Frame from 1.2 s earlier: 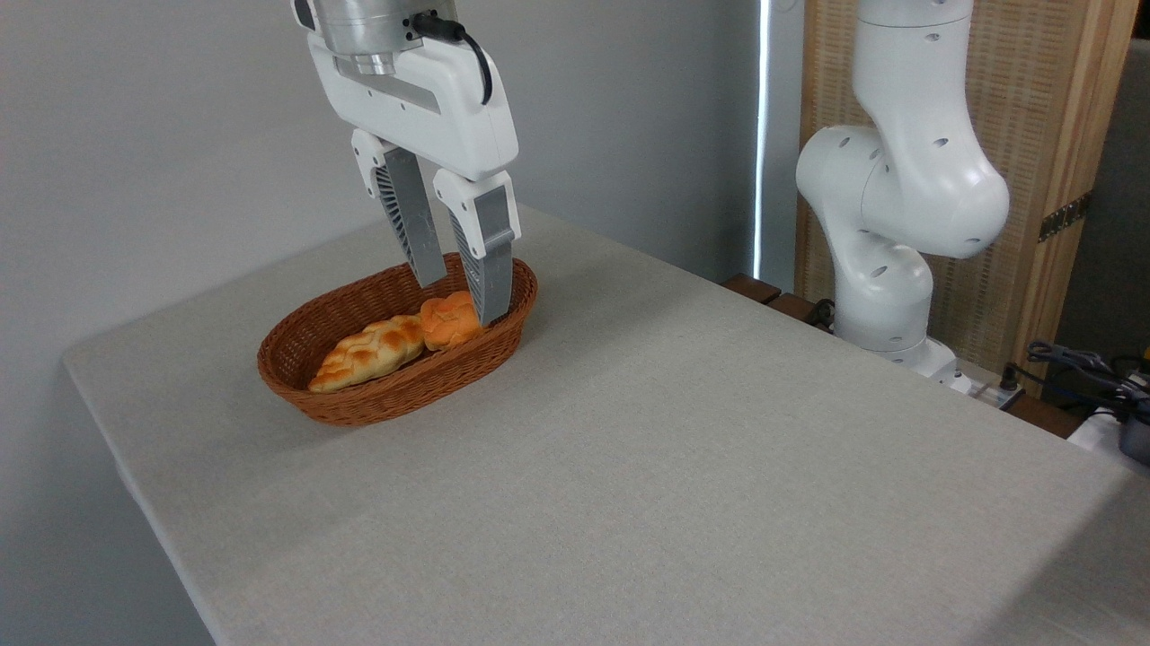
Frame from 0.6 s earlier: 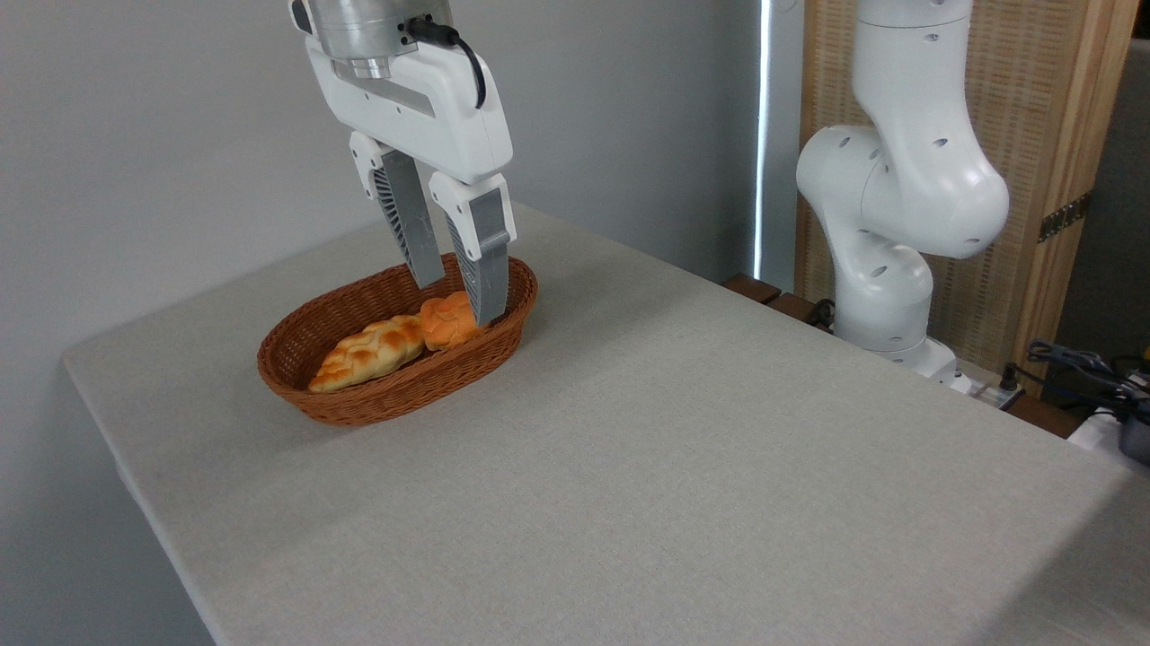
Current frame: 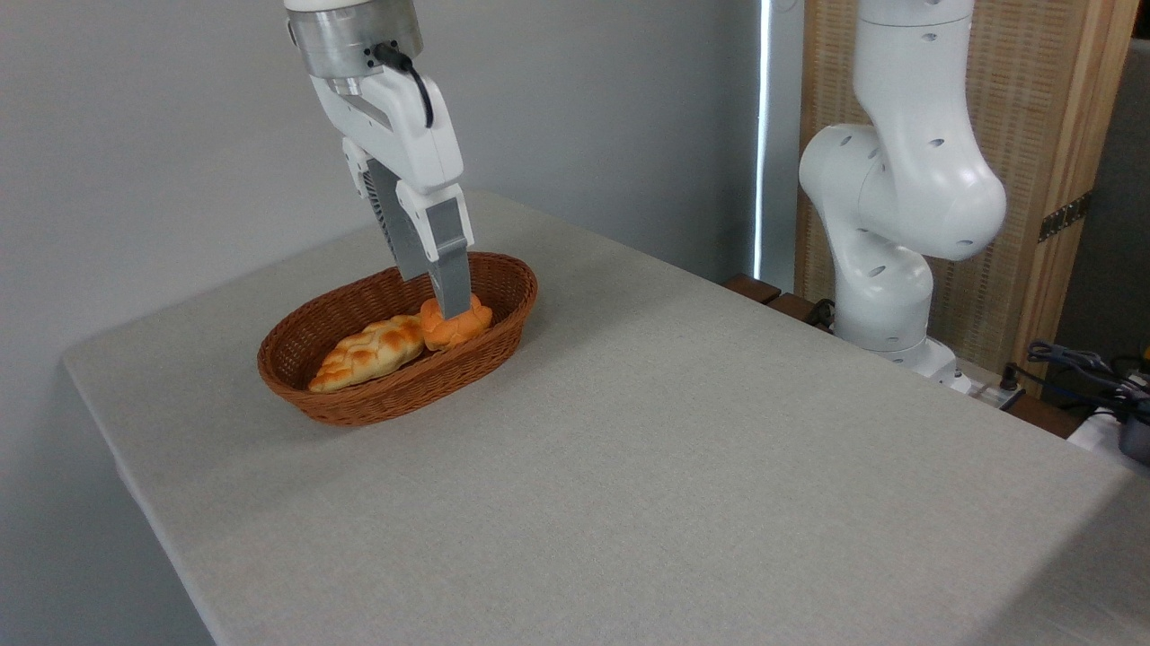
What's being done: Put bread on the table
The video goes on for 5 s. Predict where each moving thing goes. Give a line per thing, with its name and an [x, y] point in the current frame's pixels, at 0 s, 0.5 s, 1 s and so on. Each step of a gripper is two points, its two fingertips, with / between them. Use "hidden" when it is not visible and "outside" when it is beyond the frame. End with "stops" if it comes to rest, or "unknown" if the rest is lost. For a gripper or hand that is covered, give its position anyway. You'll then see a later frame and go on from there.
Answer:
round orange bread roll: [455, 323] [455, 323] [453, 324] [451, 328] [452, 330] [450, 321] [443, 340] [436, 421] [433, 465] [429, 458] [428, 452]
robot gripper: [456, 314]/[413, 276] [463, 300]/[443, 266] [449, 316]/[444, 284] [446, 341]/[442, 307] [446, 347]/[443, 318] [445, 333]/[442, 313] [438, 347]/[435, 328] [429, 426]/[427, 404] [426, 473]/[423, 440] [416, 426]/[388, 381] [427, 371]/[377, 327]

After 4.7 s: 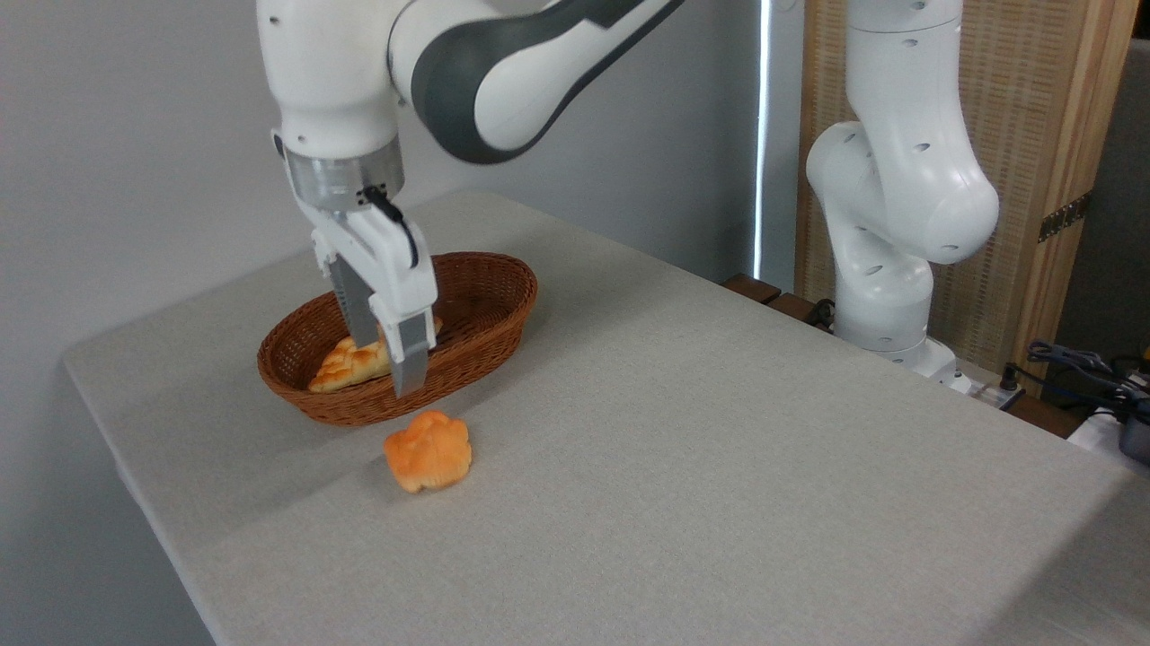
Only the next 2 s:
robot gripper: [410, 391]/[365, 345] [438, 357]/[386, 316] [459, 333]/[402, 295] [455, 344]/[401, 306] [464, 350]/[410, 310]

